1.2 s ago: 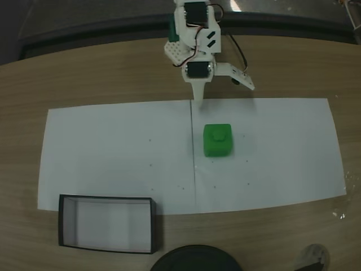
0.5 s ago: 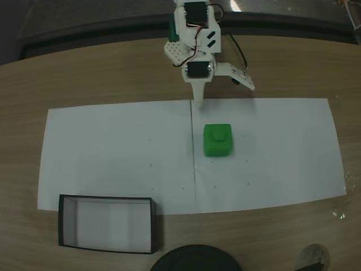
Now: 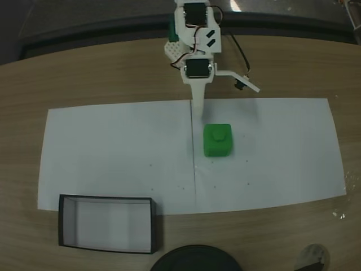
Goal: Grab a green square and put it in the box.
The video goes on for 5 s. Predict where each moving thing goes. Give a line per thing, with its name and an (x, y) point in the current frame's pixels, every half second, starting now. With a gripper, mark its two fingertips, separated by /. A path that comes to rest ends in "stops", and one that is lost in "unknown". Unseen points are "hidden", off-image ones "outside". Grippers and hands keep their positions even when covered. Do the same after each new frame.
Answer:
green block: (218, 140) (218, 140) (218, 140) (218, 140) (218, 140) (174, 152) (127, 165) (108, 193) (104, 217) (107, 220) (107, 220)
white robot gripper: (199, 119)/(199, 114) (205, 99)/(200, 96) (235, 117)/(220, 92) (228, 146)/(219, 110) (224, 161)/(219, 126) (174, 170)/(179, 141) (122, 179)/(136, 156) (102, 205)/(117, 183) (101, 221)/(114, 202) (111, 209)/(123, 195) (216, 107)/(212, 100)

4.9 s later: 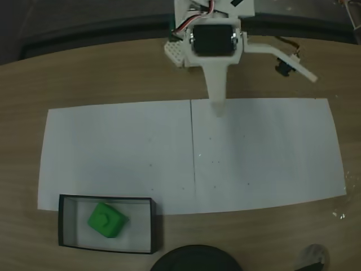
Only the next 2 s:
white robot gripper: (219, 116)/(215, 108) (194, 46)/(193, 43) (191, 117)/(191, 113) (192, 115)/(192, 110) (193, 112)/(193, 108)

